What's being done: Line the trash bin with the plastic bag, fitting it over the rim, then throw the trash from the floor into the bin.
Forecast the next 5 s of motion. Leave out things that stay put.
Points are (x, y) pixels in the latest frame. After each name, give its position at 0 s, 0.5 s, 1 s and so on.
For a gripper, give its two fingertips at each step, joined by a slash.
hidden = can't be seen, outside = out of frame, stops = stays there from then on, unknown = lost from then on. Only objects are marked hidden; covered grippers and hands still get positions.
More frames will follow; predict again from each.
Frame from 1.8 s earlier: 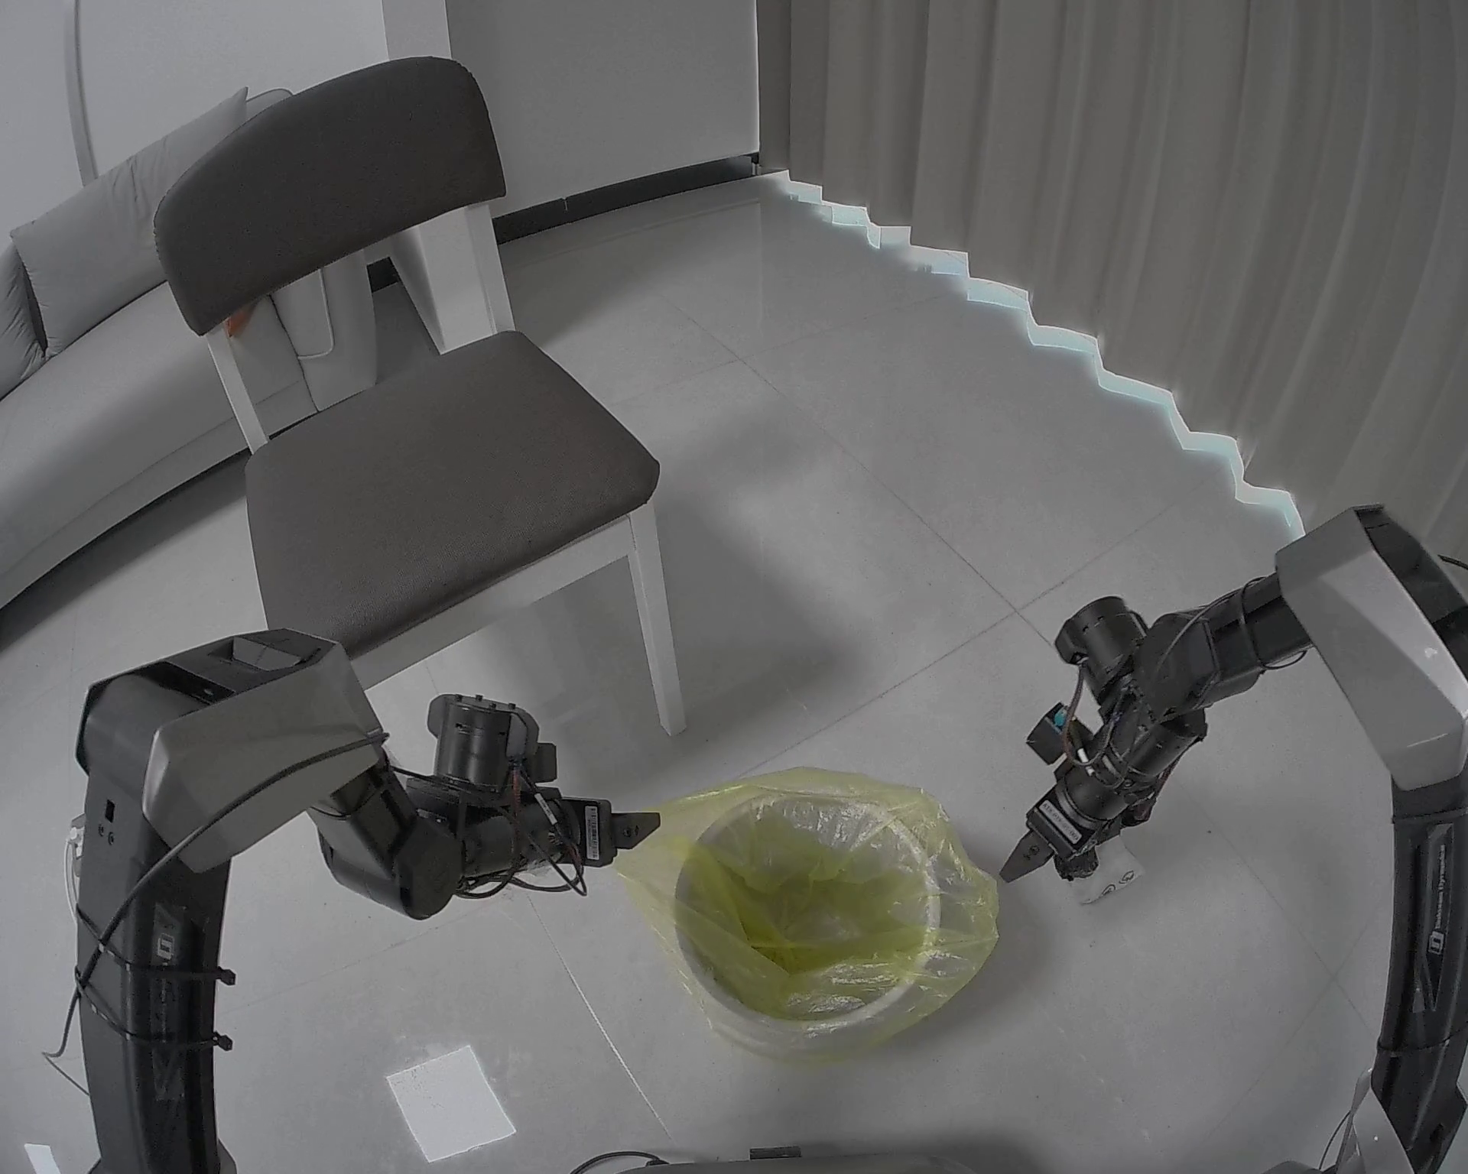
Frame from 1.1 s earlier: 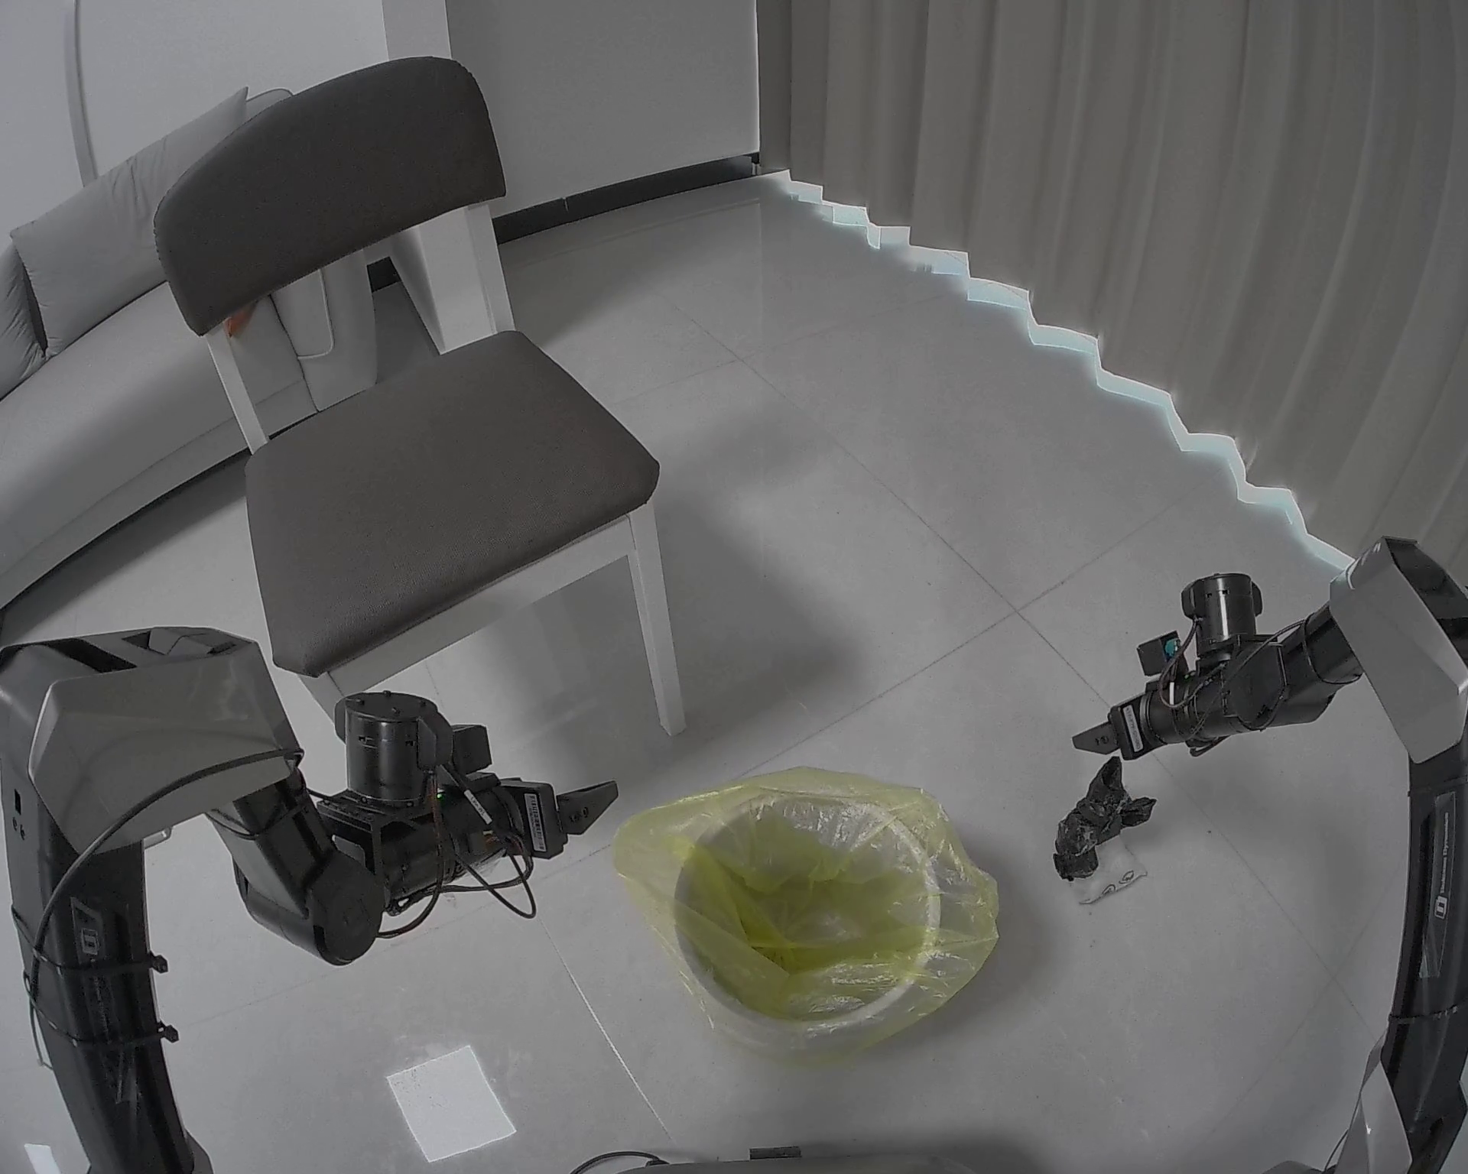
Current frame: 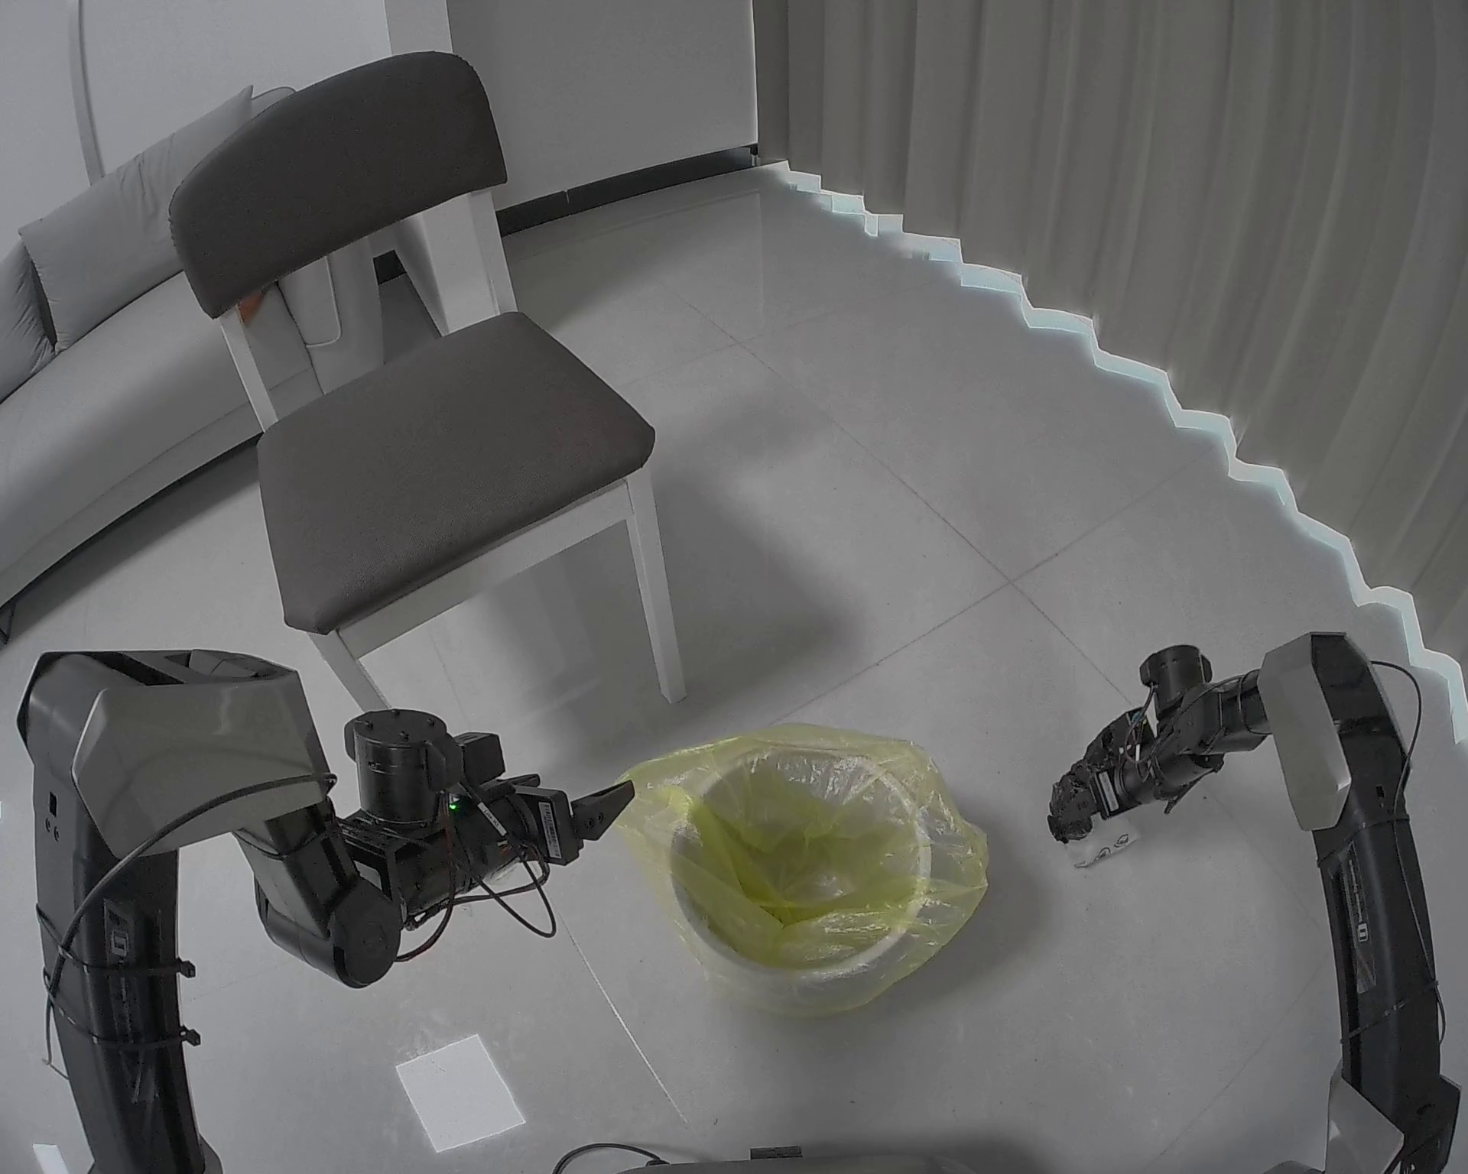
yellow plastic bag: (805, 867) (805, 861) (805, 855) (804, 852) (802, 848) stops
white round trash bin: (801, 876) (801, 870) (802, 864) (804, 859) (806, 855) stops
crumpled black and clear wrapper: (1094, 796) (1093, 804) (1097, 775) (1035, 715) (948, 706) (872, 741) (796, 775) (783, 824) (774, 842) stops
robot's left gripper: (541, 783)/(630, 794) (535, 789)/(624, 800) (533, 790)/(622, 802) (528, 793)/(618, 808) (515, 792)/(606, 809) (489, 804)/(580, 819) (466, 806)/(556, 818) (462, 806)/(551, 817) (458, 806)/(547, 816) (517, 761)/(605, 769) (582, 715)/(667, 721)
robot's right gripper: (1072, 812)/(1134, 790) (1097, 839)/(1105, 837) (1121, 759)/(1124, 758) (1081, 735)/(1084, 732) (978, 715)/(981, 710) (846, 786)/(850, 782) (823, 771)/(826, 767) (805, 792)/(848, 741) (832, 774)/(903, 700) (878, 744)/(950, 677) (917, 730)/(990, 666)

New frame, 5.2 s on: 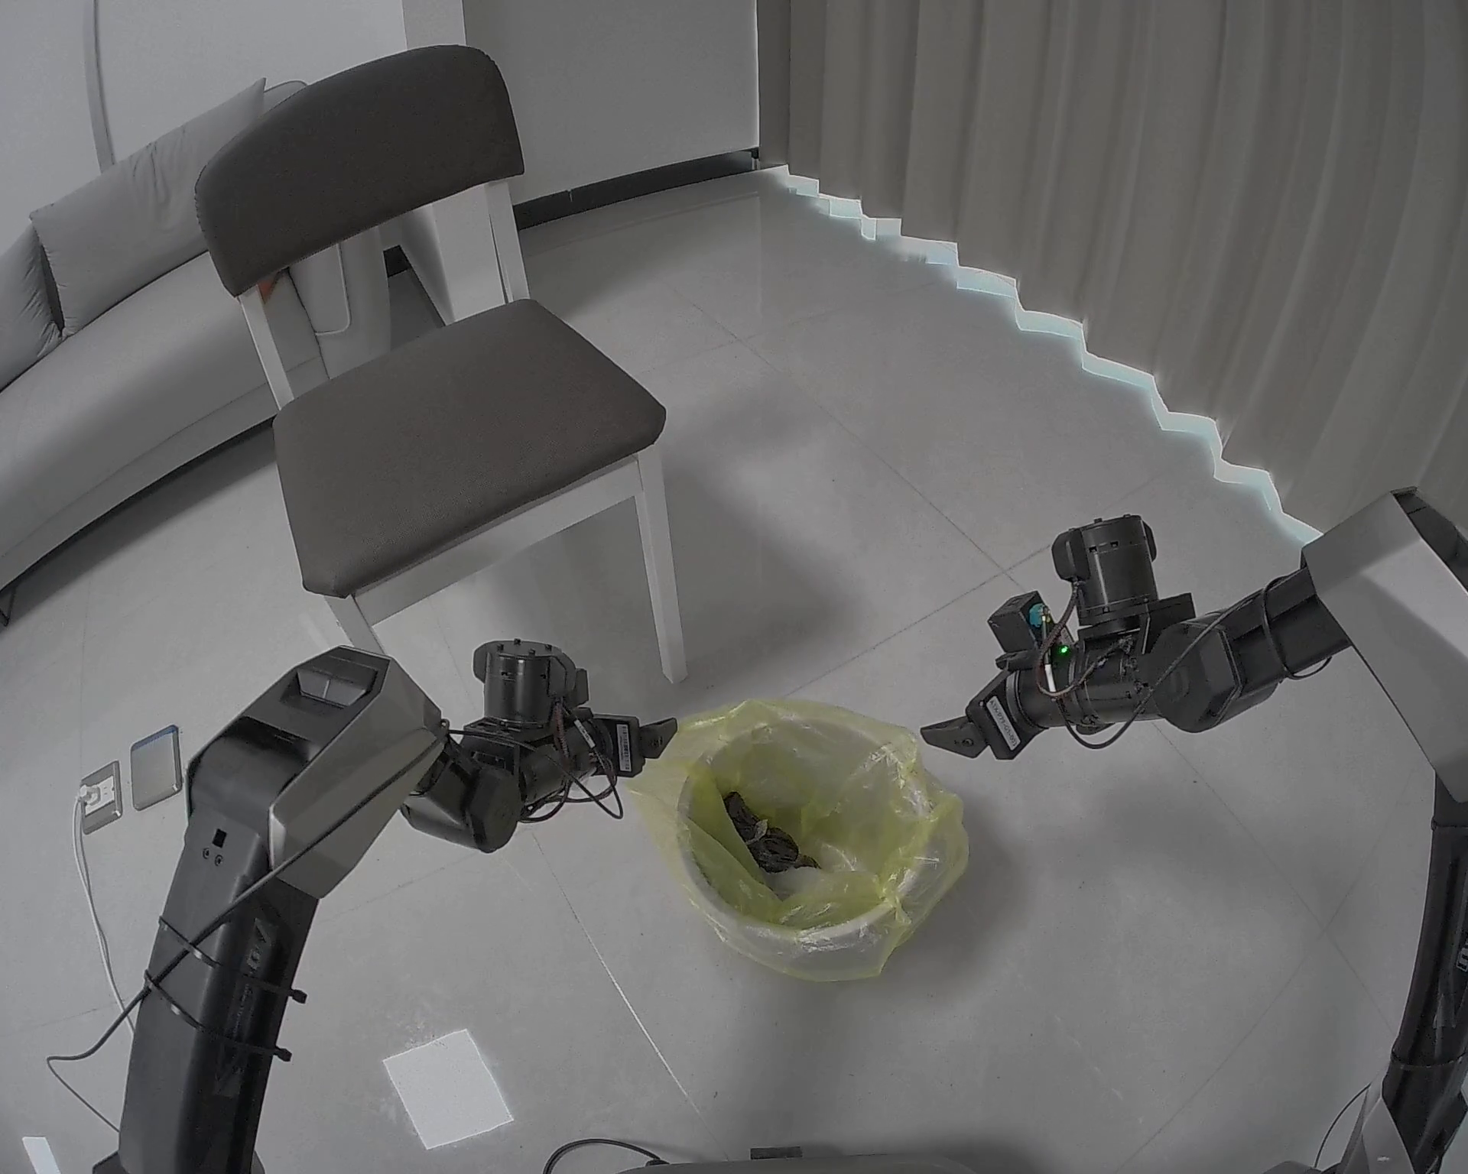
robot's left gripper: (589, 721)/(673, 729) (584, 789)/(662, 805) (567, 742)/(648, 749) (504, 727)/(587, 731) (467, 720)/(552, 722) (458, 722)/(543, 724) (454, 718)/(540, 719) (465, 716)/(551, 719) (427, 641)/(517, 641) (285, 549)/(385, 547) (92, 687)/(169, 719)
robot's right gripper: (929, 728)/(1002, 664) (940, 736)/(1011, 674) (947, 783)/(1015, 723) (953, 833)/(1015, 775) (958, 823)/(1018, 762) (925, 794)/(989, 725) (940, 807)/(1001, 746) (951, 820)/(1011, 761) (1019, 700)/(1091, 637) (1201, 606)/(1291, 551) (1424, 706)/outside

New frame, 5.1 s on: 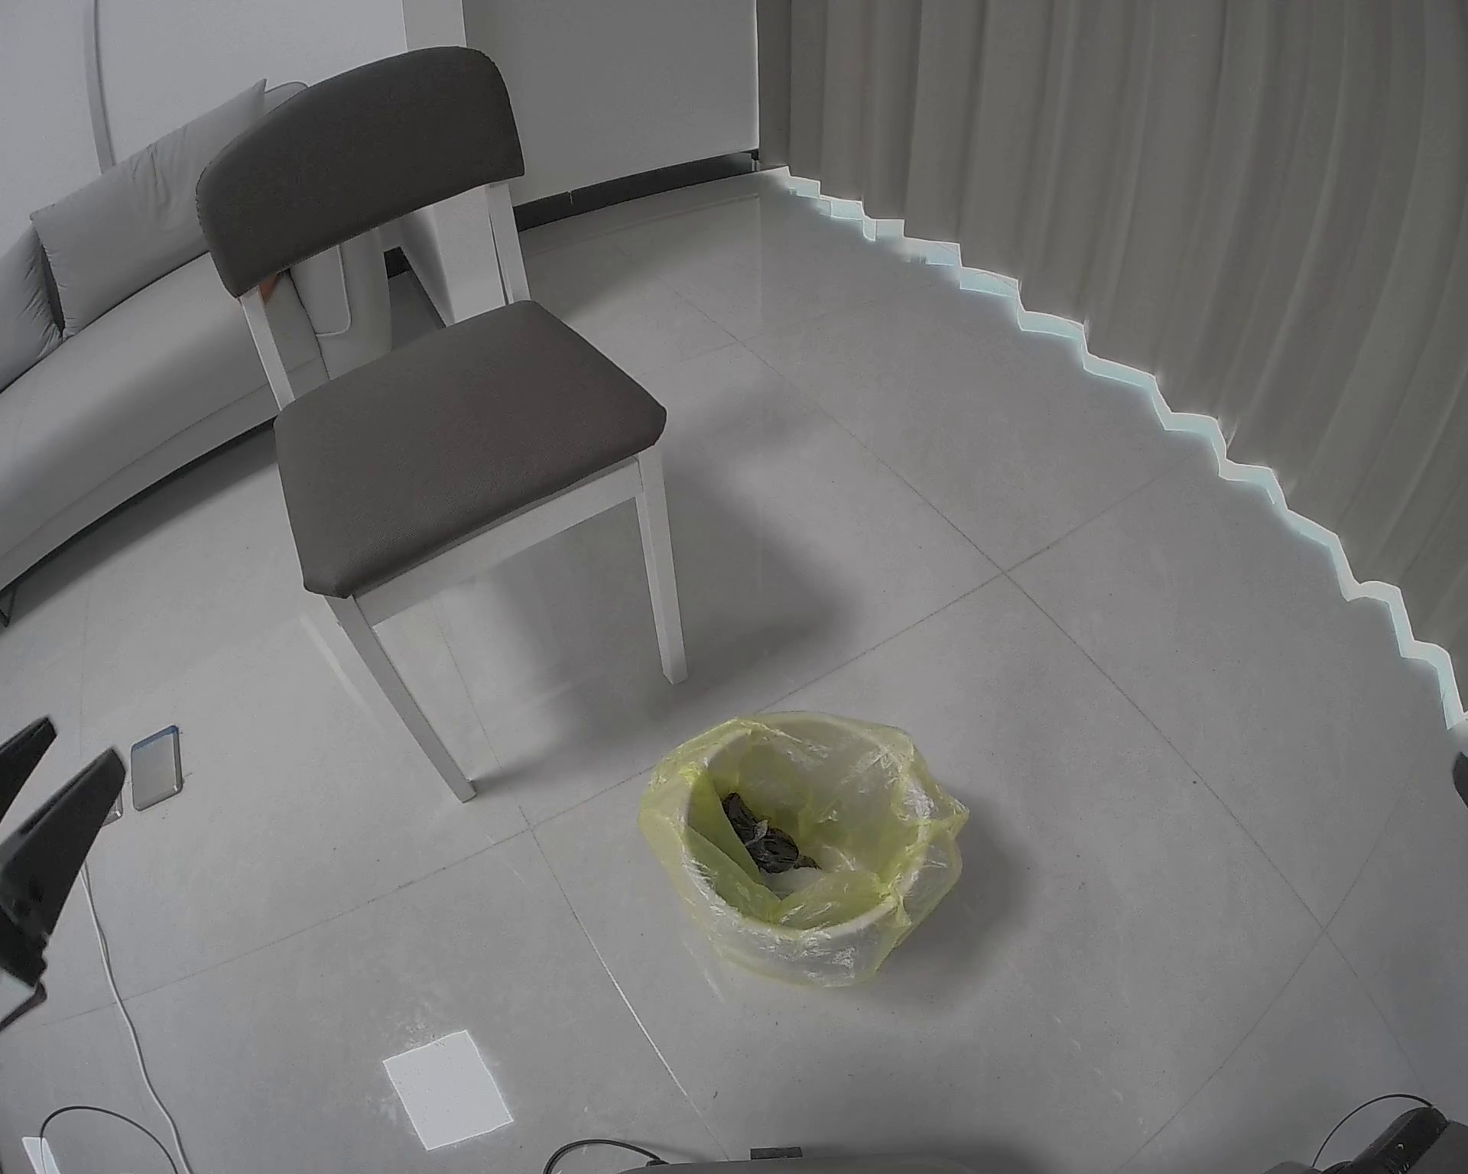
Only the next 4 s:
robot's left gripper: (56, 733)/(124, 773) (78, 978)/(178, 1055) (82, 983)/(193, 1051) (78, 983)/(186, 1045) (77, 983)/(183, 1042) (74, 982)/(180, 1040) (80, 983)/(187, 1044) (73, 982)/(178, 1037) (72, 982)/(177, 1037)
robot's right gripper: (1464, 754)/outside (1463, 962)/outside (1393, 980)/outside (1398, 974)/(1461, 922) (1398, 969)/outside (1393, 974)/outside stops

